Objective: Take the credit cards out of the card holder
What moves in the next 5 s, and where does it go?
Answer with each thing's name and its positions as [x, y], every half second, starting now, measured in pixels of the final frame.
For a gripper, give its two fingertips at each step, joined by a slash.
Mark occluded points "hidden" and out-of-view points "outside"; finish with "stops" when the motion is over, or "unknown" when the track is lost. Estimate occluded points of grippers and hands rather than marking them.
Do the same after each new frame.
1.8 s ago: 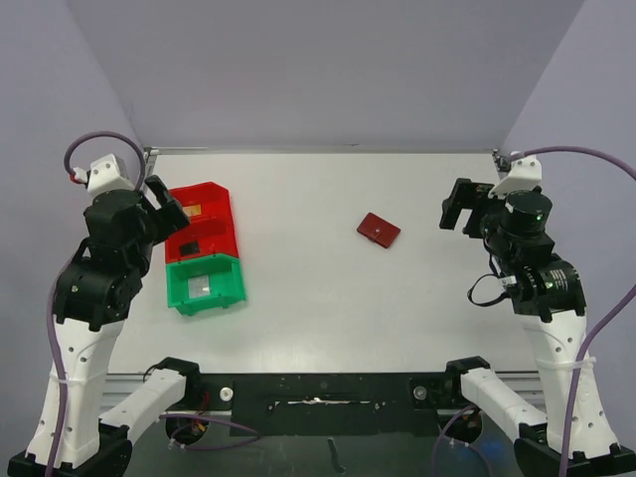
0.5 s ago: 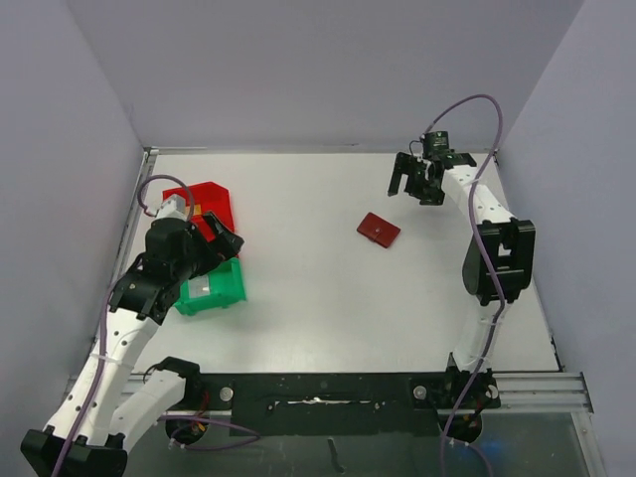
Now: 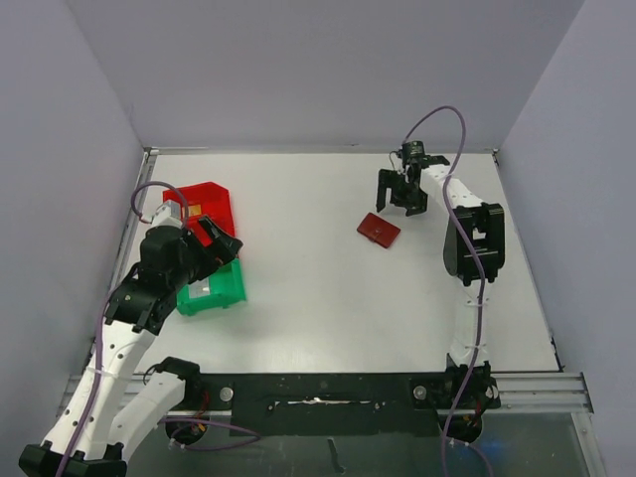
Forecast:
dark red card holder: [379, 230] [368, 270] [362, 297] [351, 316] [345, 322] stops
green and red three-bin tray: [203, 248] [203, 248] [203, 248] [203, 248] [203, 248] [203, 248] [203, 248] [203, 248] [213, 247] [242, 243] [284, 241]
robot's left gripper: [214, 258]/[240, 242] [217, 264]/[242, 248] [224, 265]/[249, 250] [233, 267]/[257, 252] [226, 269]/[251, 250] [212, 263]/[229, 238] [204, 271]/[213, 247] [205, 270]/[212, 252] [209, 264]/[214, 253] [232, 259]/[237, 252] [263, 255]/[269, 250]
robot's right gripper: [377, 210]/[403, 214] [362, 257]/[384, 256] [351, 281]/[377, 279] [343, 306]/[367, 301] [322, 292]/[347, 285] [337, 278]/[365, 274] [345, 276]/[373, 273] [348, 277]/[376, 275] [350, 277]/[378, 276] [357, 275]/[385, 276] [368, 275]/[396, 279]

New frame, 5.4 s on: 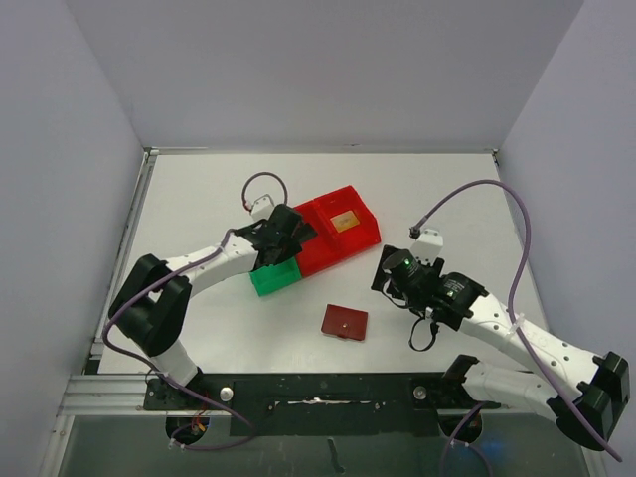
dark red card holder: [345, 322] [345, 322] [345, 322] [345, 322] [345, 322] [342, 323] [324, 326] [329, 326] [345, 325] stops
green and red three-bin tray: [311, 241] [320, 246] [324, 248] stops
robot's left gripper: [288, 252]/[295, 249] [298, 256]/[305, 254] [298, 255]/[315, 254] [290, 260]/[309, 256] [288, 282]/[304, 277] [294, 303]/[310, 299] [293, 312]/[309, 308] [312, 319]/[324, 317] [336, 346]/[346, 347] [314, 304]/[325, 302] [324, 324]/[333, 323]
robot's right gripper: [379, 276]/[407, 283] [388, 279]/[415, 289] [372, 280]/[399, 286] [352, 286]/[378, 287] [349, 303]/[374, 303] [340, 322]/[357, 324] [329, 320]/[345, 321] [339, 326]/[355, 333] [334, 284]/[349, 292] [355, 313]/[371, 321] [345, 313]/[356, 318]

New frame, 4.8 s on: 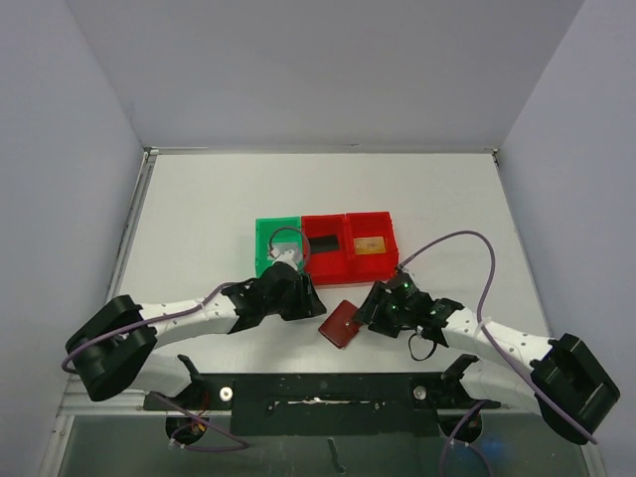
dark red card holder: [342, 324] [343, 324] [343, 324] [343, 324] [343, 324] [347, 324] [348, 324] [347, 323] [344, 320] [336, 315] [331, 314]
robot's left gripper: [314, 311]/[325, 310] [327, 333]/[333, 333] [322, 326]/[329, 325] [320, 326]/[327, 325] [327, 326]/[339, 325] [334, 325]/[345, 324] [334, 325]/[345, 324] [334, 325]/[346, 324] [308, 318]/[332, 316] [277, 297]/[299, 288] [283, 308]/[305, 301]
robot's right gripper: [353, 318]/[366, 326] [343, 306]/[358, 311] [343, 311]/[358, 313] [342, 321]/[353, 321] [347, 320]/[350, 320] [354, 319]/[356, 319] [369, 323]/[373, 324] [370, 328]/[373, 329] [362, 319]/[363, 319] [337, 303]/[338, 303] [338, 300]/[338, 300]

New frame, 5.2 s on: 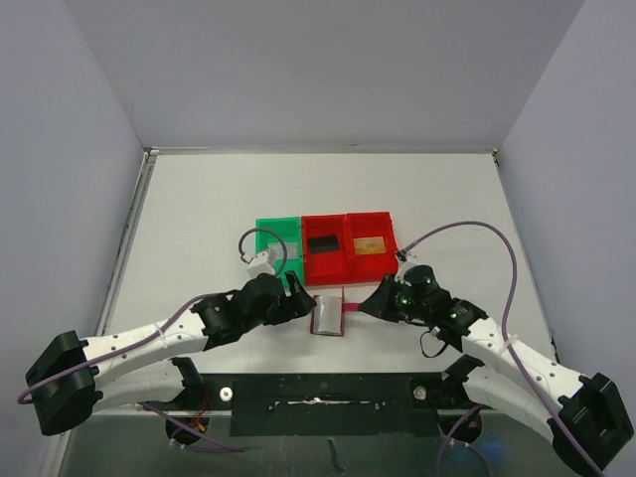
dark red card holder: [329, 314] [341, 316] [342, 318] [343, 318] [345, 317] [345, 317] [346, 318] [346, 318] [346, 318] [345, 318] [341, 322]
robot's left gripper: [293, 308]/[315, 302] [321, 310]/[340, 308] [324, 311]/[344, 309] [324, 315]/[345, 314] [334, 313]/[354, 314] [356, 320]/[368, 321] [357, 331]/[368, 333] [345, 328]/[357, 330] [288, 313]/[301, 308] [279, 316]/[292, 309] [281, 318]/[295, 312]
robot's right gripper: [359, 307]/[360, 308] [379, 323]/[380, 323] [379, 324]/[380, 324] [379, 323]/[379, 324] [379, 323]/[379, 323] [379, 320]/[383, 322] [371, 289]/[378, 292] [354, 315]/[362, 317] [334, 309]/[357, 311] [320, 312]/[345, 311] [317, 315]/[338, 314]

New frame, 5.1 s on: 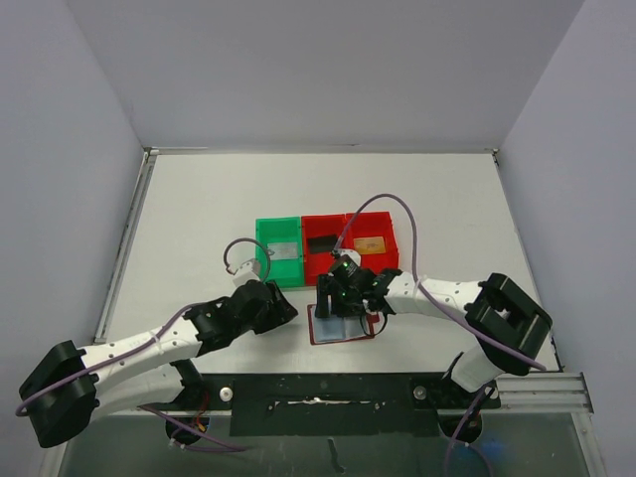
dark red card holder: [341, 322] [340, 322] [337, 323] [335, 323] [331, 324] stops
robot's left gripper: [282, 318]/[296, 312] [284, 316]/[297, 311] [283, 316]/[297, 311] [297, 313]/[310, 309] [285, 309]/[298, 303] [283, 313]/[297, 307] [309, 314]/[321, 310] [317, 324]/[329, 321] [323, 326]/[333, 321] [327, 324]/[338, 321] [344, 324]/[354, 320]
robot's right gripper: [316, 315]/[338, 314] [316, 316]/[339, 314] [317, 315]/[332, 314] [321, 313]/[333, 314] [309, 317]/[331, 315] [315, 316]/[322, 315] [320, 314]/[323, 315] [319, 313]/[324, 316] [318, 313]/[324, 316] [322, 308]/[336, 314] [345, 292]/[370, 303]

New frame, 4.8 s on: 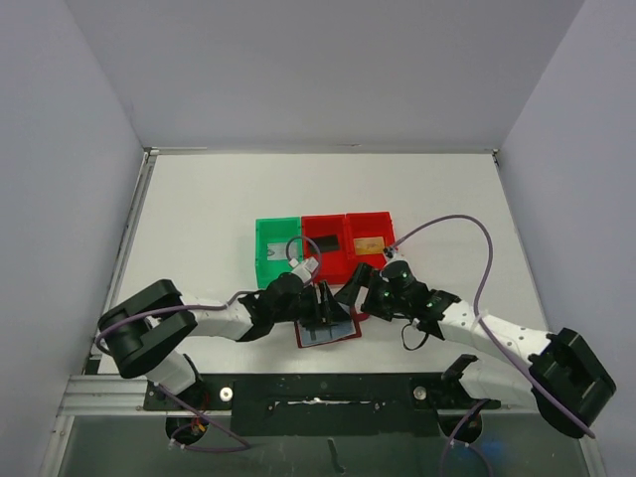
robot's left gripper: [339, 321]/[350, 318] [342, 324]/[353, 321] [307, 303]/[320, 299] [269, 309]/[286, 299] [263, 313]/[284, 300] [264, 315]/[286, 302] [264, 315]/[286, 303] [267, 316]/[288, 304] [269, 318]/[291, 306] [266, 314]/[287, 301] [266, 314]/[287, 301]
robot's right gripper: [334, 297]/[358, 308] [355, 282]/[379, 295] [341, 292]/[362, 299] [307, 305]/[333, 304] [304, 314]/[331, 310] [306, 314]/[330, 311] [303, 318]/[326, 314] [308, 315]/[321, 314] [304, 316]/[326, 313] stops

